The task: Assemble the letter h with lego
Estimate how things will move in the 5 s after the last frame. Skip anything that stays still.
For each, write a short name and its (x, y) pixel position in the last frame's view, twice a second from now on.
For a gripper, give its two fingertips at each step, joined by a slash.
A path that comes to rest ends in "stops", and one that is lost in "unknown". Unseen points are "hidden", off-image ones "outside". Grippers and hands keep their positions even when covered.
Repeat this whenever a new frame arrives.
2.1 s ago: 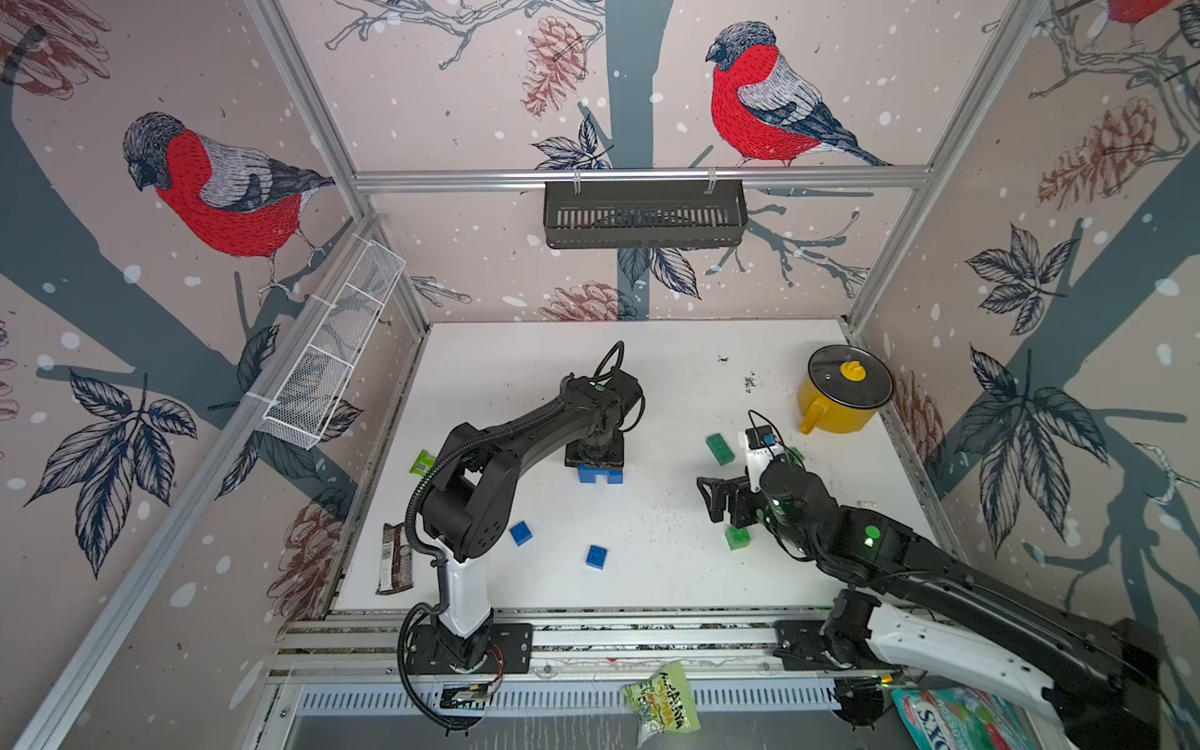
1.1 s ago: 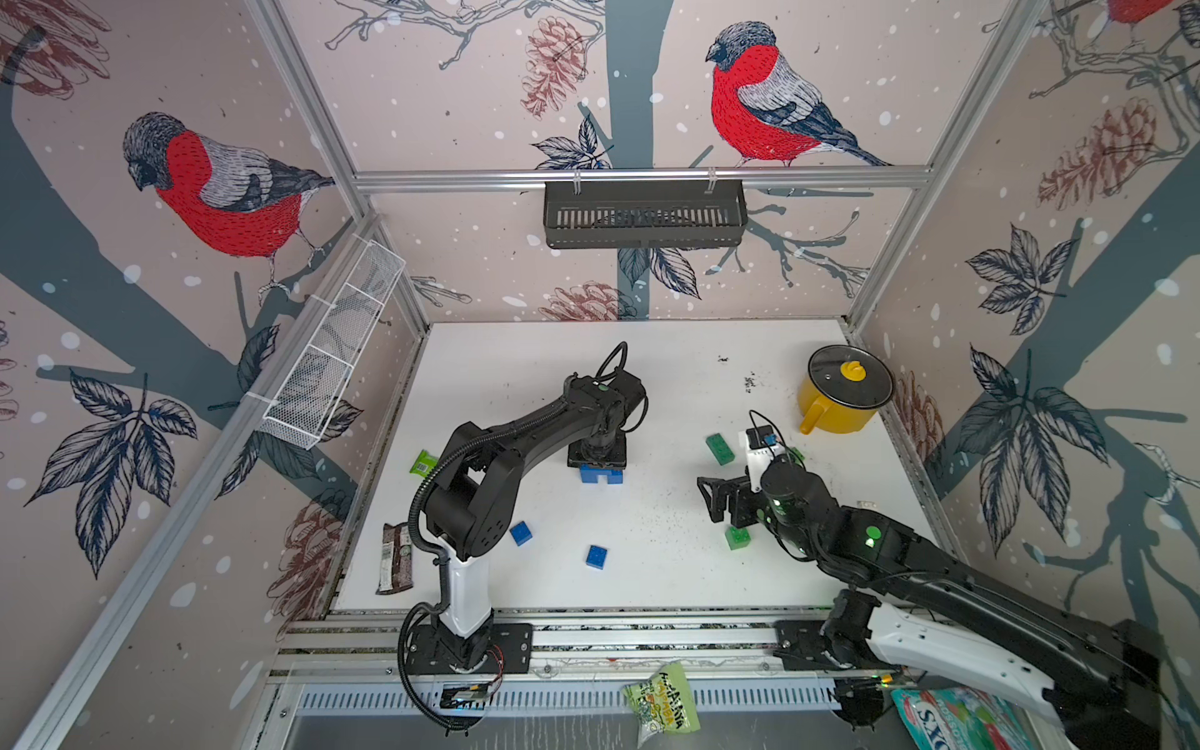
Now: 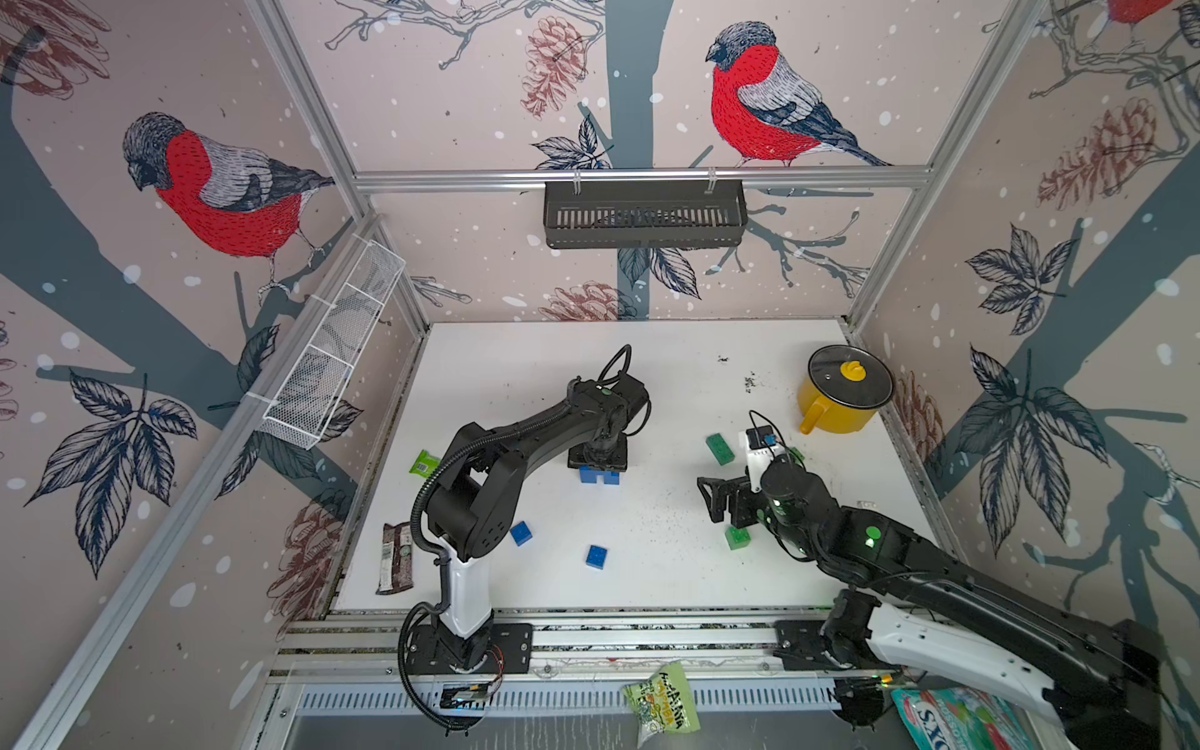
robot's left gripper: (580, 469)/(611, 471) (579, 468)/(612, 470) (580, 462)/(617, 465) (578, 447)/(623, 448) (534, 448)/(582, 440) (478, 460)/(530, 446) (462, 458)/(514, 439) stops
robot's right gripper: (699, 481)/(744, 470) (699, 481)/(744, 470) (699, 481)/(744, 470) (698, 481)/(743, 470) (645, 495)/(688, 476) (576, 489)/(616, 471) (569, 478)/(606, 465) stops

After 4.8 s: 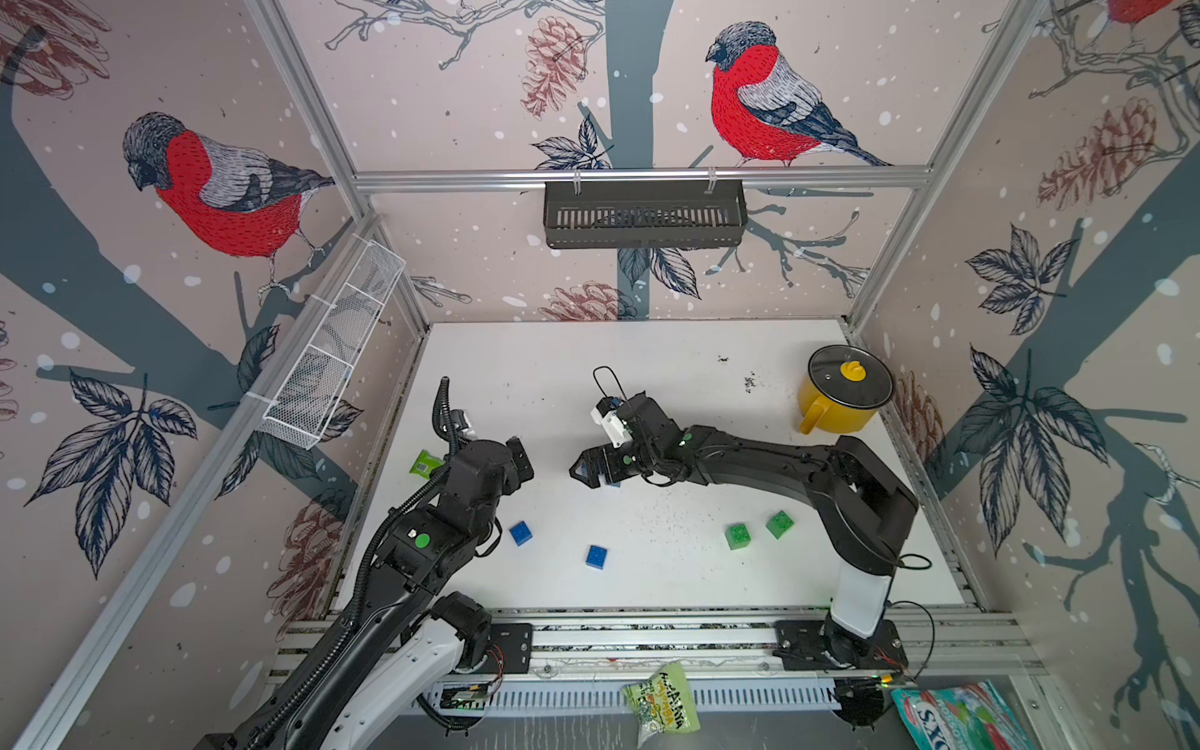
robot's left gripper: (463, 460)/(515, 440) (464, 460)/(517, 441) (466, 460)/(517, 441) (493, 496)/(539, 473) (500, 541)/(539, 512) (496, 536)/(534, 500) (498, 544)/(536, 507) (503, 556)/(531, 527) (506, 551)/(532, 530) stops
robot's right gripper: (570, 474)/(604, 464) (567, 472)/(601, 463) (563, 471)/(600, 457) (582, 495)/(623, 468) (615, 500)/(659, 471) (621, 499)/(665, 472) stops

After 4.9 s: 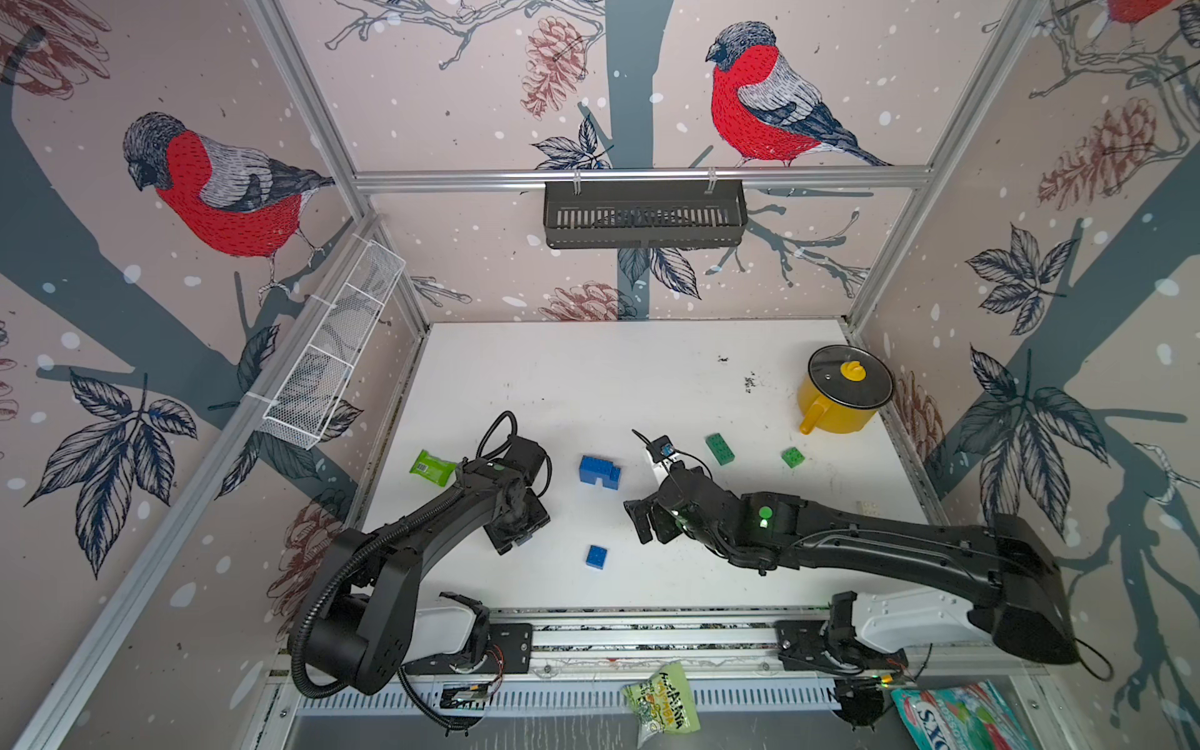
small blue lego brick: hidden hidden (521, 536) (521, 536) (521, 536) (521, 534) (524, 525) (534, 501) (557, 474) (577, 458) (582, 456)
robot's left gripper: (511, 544)/(537, 525) (510, 541)/(534, 524) (511, 542)/(532, 527) (511, 541)/(532, 526) (512, 540)/(531, 527) (514, 538)/(529, 527) (515, 533)/(529, 524) (523, 504)/(538, 497) (557, 468)/(573, 466) (569, 458)/(584, 458) (579, 456)/(594, 457)
robot's right gripper: (625, 506)/(670, 480) (624, 508)/(668, 482) (623, 510)/(667, 483) (622, 511)/(666, 484) (622, 511)/(665, 484) (620, 510)/(664, 483) (624, 504)/(668, 477) (647, 493)/(693, 470) (656, 491)/(701, 469) stops

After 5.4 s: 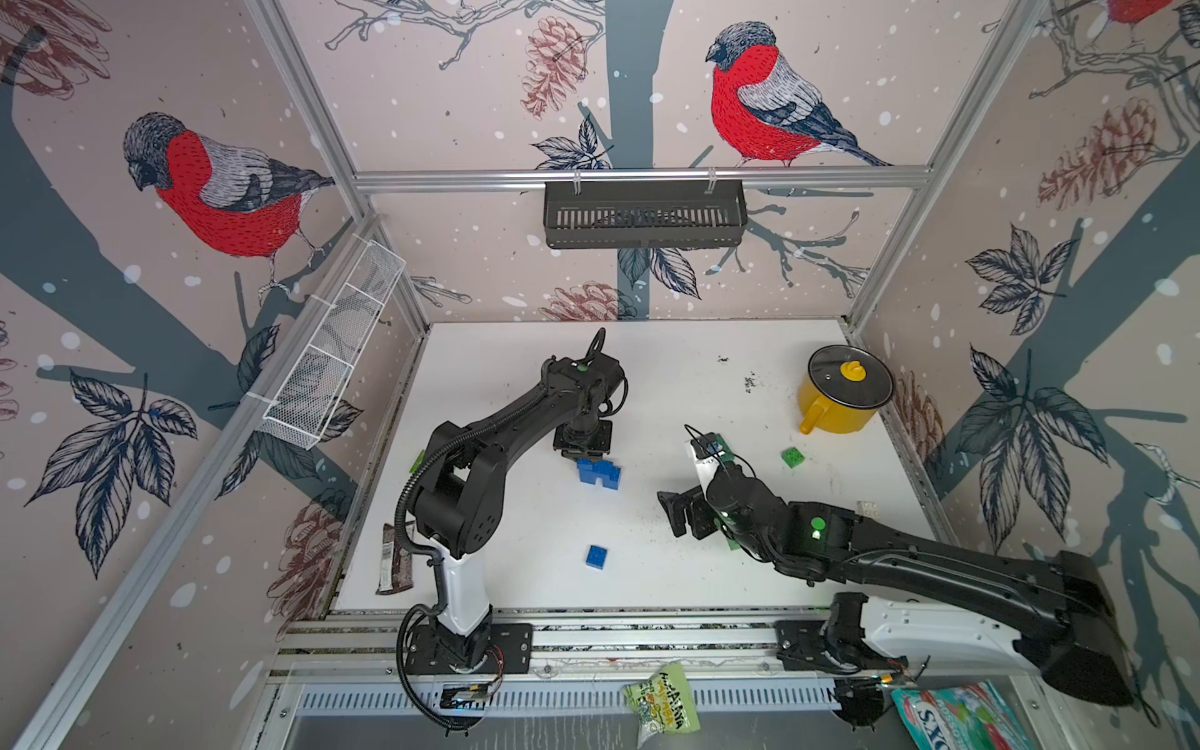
robot's left gripper: (579, 459)/(594, 460) (581, 460)/(596, 461) (582, 462)/(596, 464) (581, 467)/(596, 468) (581, 469)/(595, 471) (580, 469)/(596, 470) (574, 469)/(600, 470) (574, 463)/(605, 465) (566, 447)/(612, 448) (551, 448)/(601, 444) (552, 482)/(598, 471)
robot's right gripper: (659, 495)/(704, 473) (658, 497)/(703, 475) (658, 499)/(702, 476) (657, 499)/(701, 477) (655, 497)/(699, 474) (655, 497)/(700, 474) (655, 498)/(699, 475) (655, 499)/(699, 475) (656, 497)/(700, 474) (666, 483)/(712, 462) (687, 480)/(733, 464)

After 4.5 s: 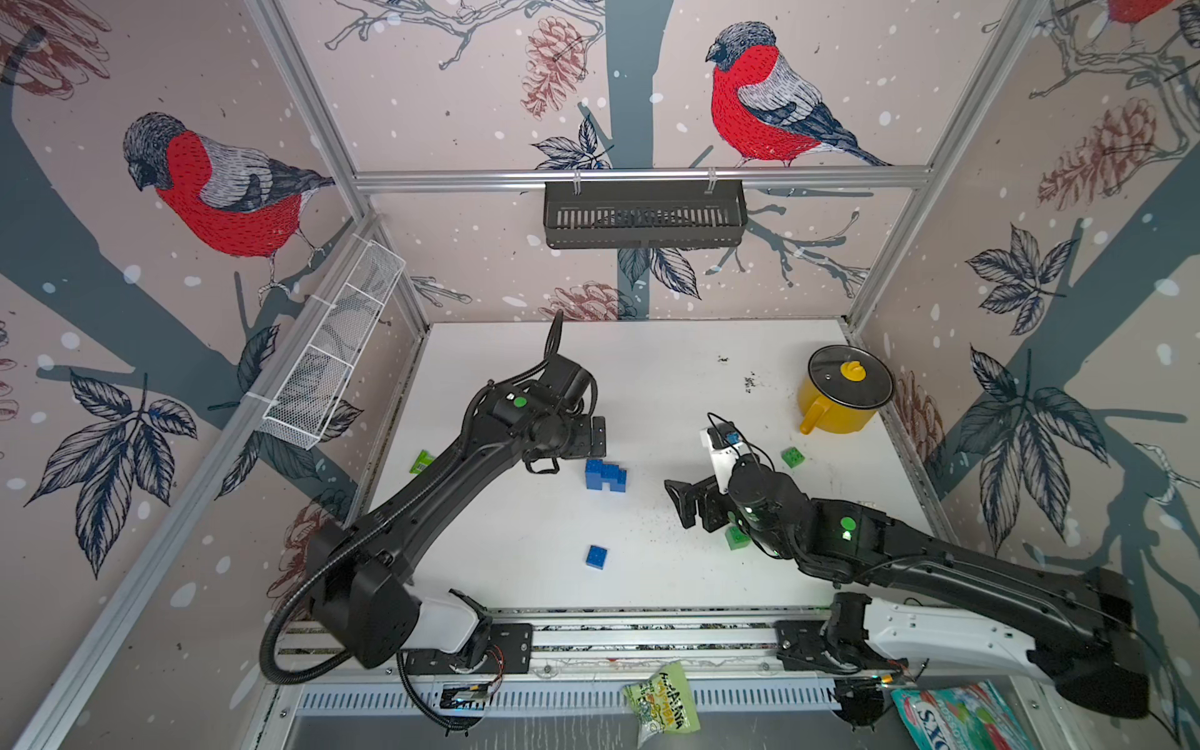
robot's left gripper: (550, 448)/(601, 444) (552, 482)/(598, 471) (565, 550)/(613, 540) (579, 561)/(621, 555) (583, 558)/(618, 554) (586, 556)/(614, 555) (590, 556)/(614, 555) (588, 558)/(610, 557) (590, 558)/(610, 558) (592, 551)/(610, 551) (595, 525)/(613, 525)
robot's right gripper: (666, 483)/(713, 462) (687, 480)/(733, 464) (692, 487)/(738, 473) stops

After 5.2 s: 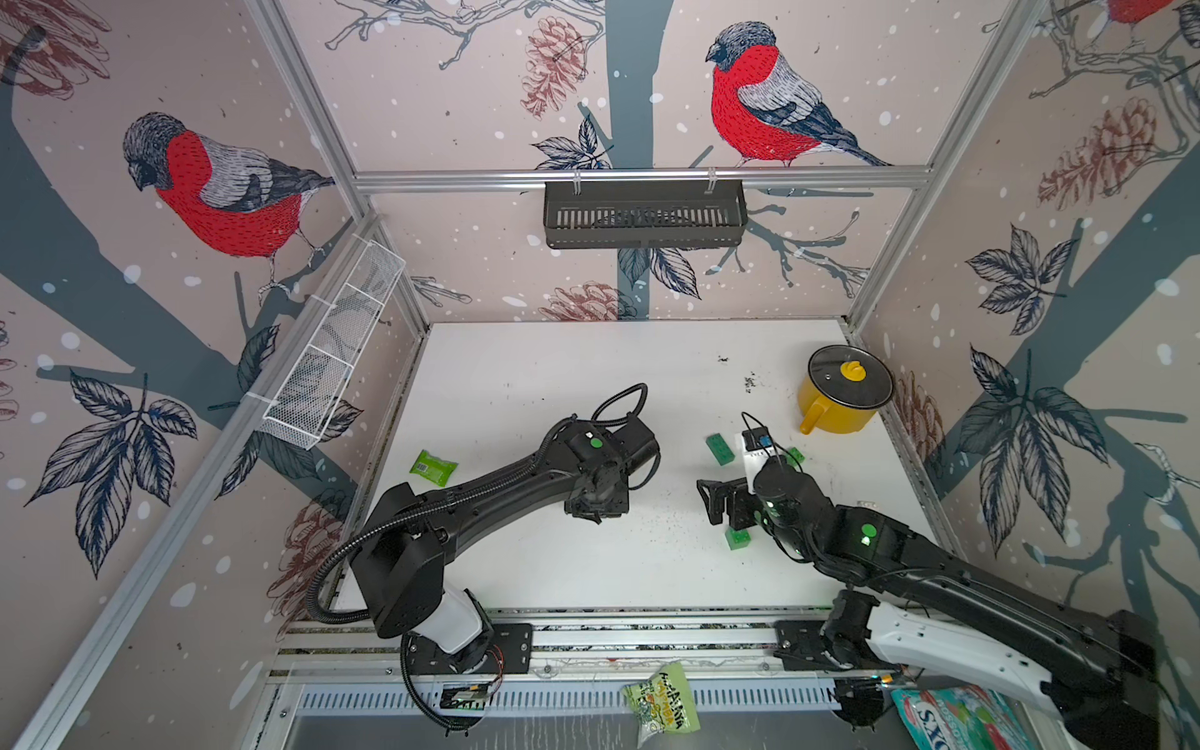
small blue lego brick: hidden hidden (591, 538) (603, 580) (606, 591) hidden hidden hidden hidden hidden hidden
robot's left gripper: (589, 507)/(608, 507) (578, 462)/(597, 464) (574, 451)/(595, 454) (557, 507)/(596, 509) (559, 532)/(602, 529) (525, 526)/(567, 514) (522, 527)/(564, 515) (523, 530)/(565, 518) stops
robot's right gripper: (699, 483)/(745, 472) (699, 483)/(745, 472) (700, 483)/(746, 472) (698, 485)/(744, 473) (648, 574)/(684, 539) (591, 630)/(617, 591) (601, 595)/(623, 572) (622, 578)/(641, 562) (601, 590)/(635, 563) (611, 587)/(634, 571) (615, 582)/(633, 570)

